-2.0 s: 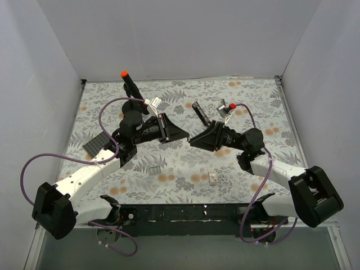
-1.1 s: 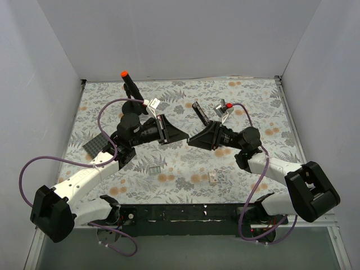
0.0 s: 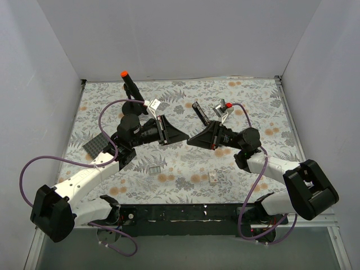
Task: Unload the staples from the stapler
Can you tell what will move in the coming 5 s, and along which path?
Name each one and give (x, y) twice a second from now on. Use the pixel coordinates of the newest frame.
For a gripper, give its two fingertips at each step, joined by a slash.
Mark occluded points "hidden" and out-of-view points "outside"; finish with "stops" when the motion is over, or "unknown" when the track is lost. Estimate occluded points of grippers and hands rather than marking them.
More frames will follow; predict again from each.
robot's left gripper: (188, 136)/(189, 136) (185, 138)/(190, 137) (136, 123)/(150, 112) (110, 160)/(123, 144) (106, 156)/(120, 141) (107, 155)/(121, 140) stops
robot's right gripper: (188, 141)/(187, 140) (188, 141)/(187, 141) (175, 144)/(176, 143) (151, 166)/(153, 165) (157, 170)/(159, 169) stops

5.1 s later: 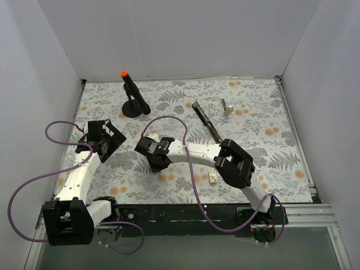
small white staple box sleeve: (213, 177) (213, 177) (213, 177) (213, 177) (213, 177) (213, 177) (213, 177) (213, 177) (211, 177) (203, 173) (203, 174)
robot's left gripper: (109, 154)/(123, 139) (109, 154)/(123, 139) (109, 154)/(124, 139) (109, 154)/(124, 139) (110, 154)/(124, 139) (122, 151)/(135, 140) (136, 157)/(150, 148) (134, 158)/(149, 148) (130, 156)/(146, 146) (128, 159)/(142, 147) (127, 164)/(134, 156)
robot's right gripper: (156, 171)/(159, 169) (155, 171)/(159, 169) (156, 171)/(159, 169) (155, 170)/(158, 169) (155, 170)/(158, 169) (169, 161)/(179, 157) (203, 171)/(219, 169) (203, 179)/(218, 176) (200, 183)/(215, 182) (180, 173)/(194, 172) (192, 171)/(205, 163)

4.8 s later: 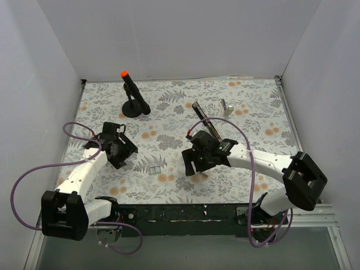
small white staple box sleeve: (203, 174) (203, 174) (203, 174) (203, 173) (202, 172) (196, 171) (187, 170) stops
robot's left gripper: (126, 163)/(136, 152) (129, 166)/(136, 158) (130, 167)/(136, 159) (129, 167)/(136, 159) (129, 167)/(136, 159) (130, 171)/(135, 165) (134, 176)/(140, 169) (138, 178)/(146, 170) (142, 142)/(154, 141) (152, 151)/(158, 164) (153, 164)/(156, 177)
robot's right gripper: (187, 174)/(200, 169) (196, 172)/(205, 162) (198, 171)/(204, 160) (200, 173)/(205, 164) (199, 171)/(203, 165) (192, 172)/(194, 167) (182, 172)/(184, 166) (179, 166)/(183, 157) (189, 160)/(196, 152) (199, 155)/(208, 149) (201, 155)/(210, 150)

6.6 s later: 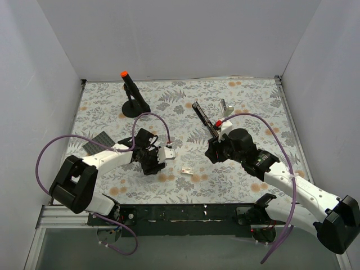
robot's left gripper: (155, 165)/(157, 173) (158, 168)/(159, 173) (161, 167)/(161, 172) (164, 167)/(165, 173) (166, 169)/(166, 174) (169, 170)/(170, 175) (173, 171)/(173, 176) (175, 172)/(176, 178) (176, 171)/(178, 176) stops
robot's right gripper: (205, 153)/(214, 148) (204, 161)/(211, 159) (199, 172)/(206, 172) (194, 171)/(201, 172) (188, 167)/(194, 167) (185, 166)/(191, 165) (187, 163)/(193, 162) (190, 169)/(197, 168) stops

